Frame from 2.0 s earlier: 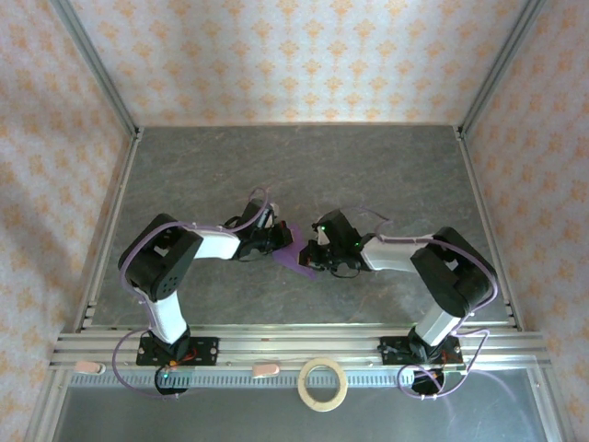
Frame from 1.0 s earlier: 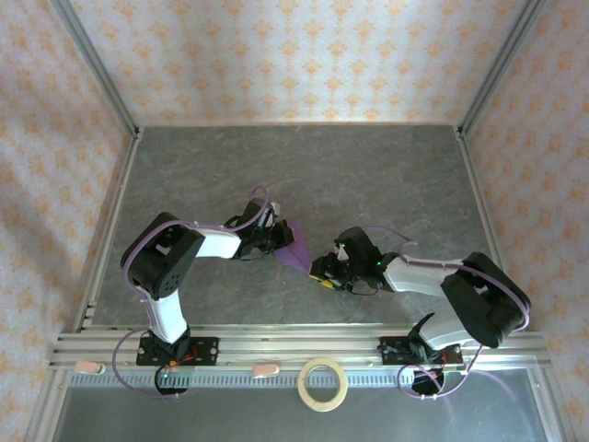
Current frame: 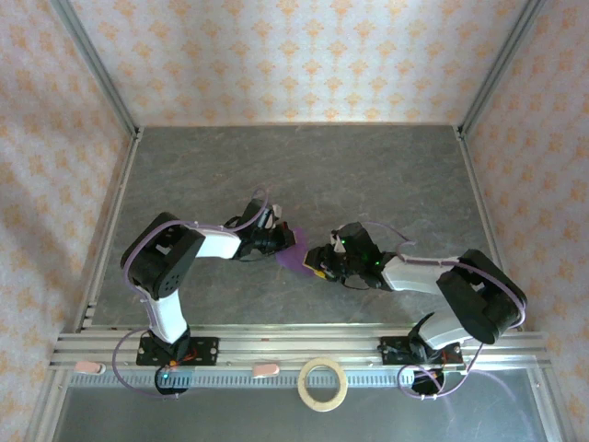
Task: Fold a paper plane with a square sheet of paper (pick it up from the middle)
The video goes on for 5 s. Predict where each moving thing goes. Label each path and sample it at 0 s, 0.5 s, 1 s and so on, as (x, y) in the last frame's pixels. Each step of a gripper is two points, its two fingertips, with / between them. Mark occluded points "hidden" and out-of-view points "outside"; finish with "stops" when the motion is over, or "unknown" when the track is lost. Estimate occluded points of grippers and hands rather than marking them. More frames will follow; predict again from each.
purple folded paper: (295, 253) (294, 251) (324, 217) (336, 209) (324, 231) (320, 238) (321, 244) (323, 251) stops
robot's left gripper: (295, 242)/(295, 242) (294, 242)/(295, 242) (279, 210)/(290, 204) (239, 218)/(249, 209) (231, 222)/(242, 212) (247, 220)/(250, 217) (276, 229)/(277, 228) (310, 229)/(311, 229) (314, 243)/(314, 243) stops
robot's right gripper: (304, 263)/(311, 268) (309, 268)/(309, 268) (329, 236)/(329, 236) (346, 237)/(346, 237) (301, 261)/(316, 255) (320, 247)/(320, 247) (316, 259)/(316, 259) (314, 269)/(314, 269) (313, 264)/(316, 267) (337, 252)/(345, 260) (330, 245)/(337, 251)

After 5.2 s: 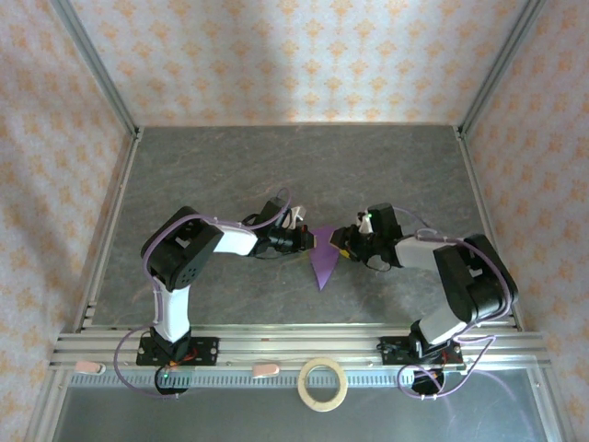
purple folded paper: (325, 252) (325, 251) (326, 250) (325, 255) (321, 260) (320, 262) (319, 263) (318, 253) (318, 243) stops
robot's left gripper: (315, 245)/(315, 245) (315, 245)/(315, 245) (315, 245)/(315, 245) (319, 229)/(320, 229) (315, 242)/(315, 242) (315, 248)/(315, 248) (315, 248)/(315, 248) (309, 226)/(315, 225) (306, 256)/(317, 262) (303, 261)/(314, 268) (304, 264)/(310, 269)
robot's right gripper: (329, 242)/(336, 248) (327, 241)/(332, 245) (328, 238)/(330, 239) (336, 247)/(336, 247) (331, 250)/(332, 251) (324, 247)/(328, 252) (328, 254)/(330, 255) (329, 246)/(329, 246) (325, 237)/(325, 237) stops

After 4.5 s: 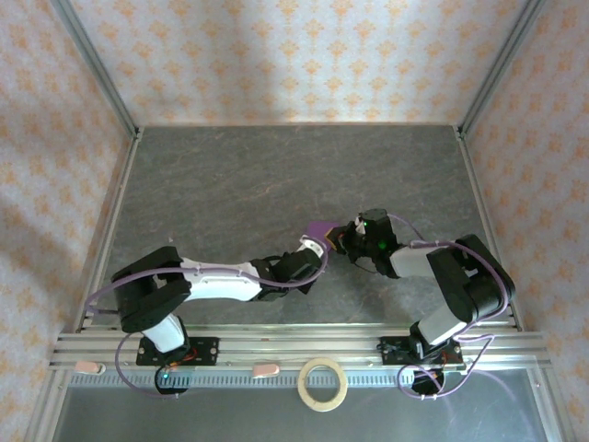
robot's left gripper: (304, 261)/(314, 268) (304, 264)/(310, 269) (305, 266)/(306, 266) (305, 269)/(306, 270) (311, 269)/(311, 269) (317, 272)/(318, 272) (313, 268)/(314, 268) (312, 269)/(313, 269) (308, 264)/(311, 269) stops
robot's right gripper: (326, 237)/(326, 237) (326, 237)/(326, 237) (326, 237)/(326, 237) (337, 229)/(342, 237) (351, 222)/(358, 229) (347, 229)/(354, 236) (338, 239)/(347, 251) (334, 244)/(335, 246) stops

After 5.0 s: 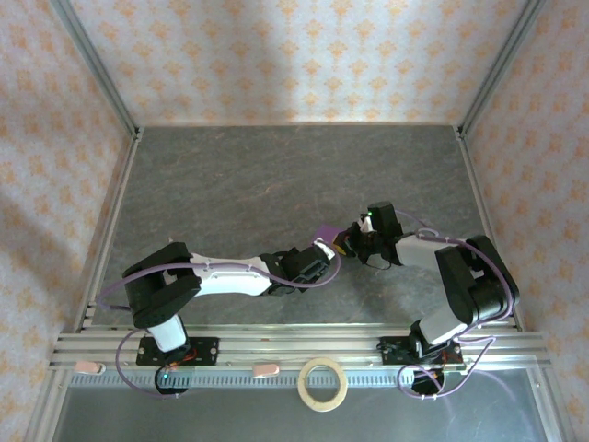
robot's right gripper: (333, 245)/(333, 245) (332, 245)/(332, 245) (332, 245)/(332, 245) (331, 242)/(335, 247) (352, 220)/(362, 228) (352, 232)/(358, 237) (341, 247)/(341, 247) (325, 247)/(325, 247) (321, 247)/(321, 247) stops

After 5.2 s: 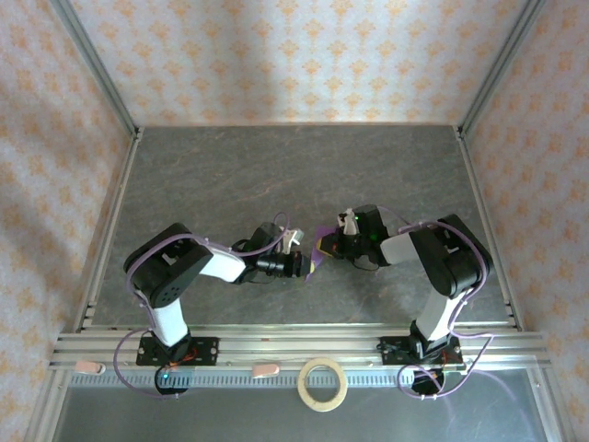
robot's left gripper: (311, 269)/(313, 269) (310, 272)/(310, 272) (307, 273)/(308, 273) (305, 276)/(305, 276) (301, 278)/(301, 278) (296, 273)/(299, 274) (328, 261)/(328, 261) (324, 264)/(324, 264) (316, 271)/(317, 271) (301, 280)/(302, 280) (318, 258)/(318, 258)

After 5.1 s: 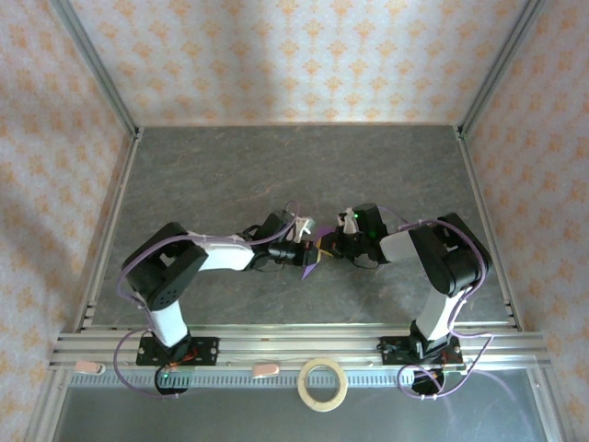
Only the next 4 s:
purple folded paper: (320, 248) (318, 247) (318, 247) (330, 234) (333, 231) (322, 248) stops
robot's left gripper: (319, 257)/(319, 257) (314, 260)/(314, 260) (313, 260)/(314, 260) (313, 260)/(314, 260) (304, 260)/(304, 260) (326, 250)/(327, 250) (324, 257)/(324, 257) stops
robot's right gripper: (317, 248)/(317, 248) (319, 244)/(319, 244) (318, 239)/(318, 239) (332, 234)/(332, 234) (338, 226)/(338, 226) (327, 243)/(327, 243) (326, 243)/(326, 243) (330, 235)/(330, 235) (339, 226)/(339, 226)

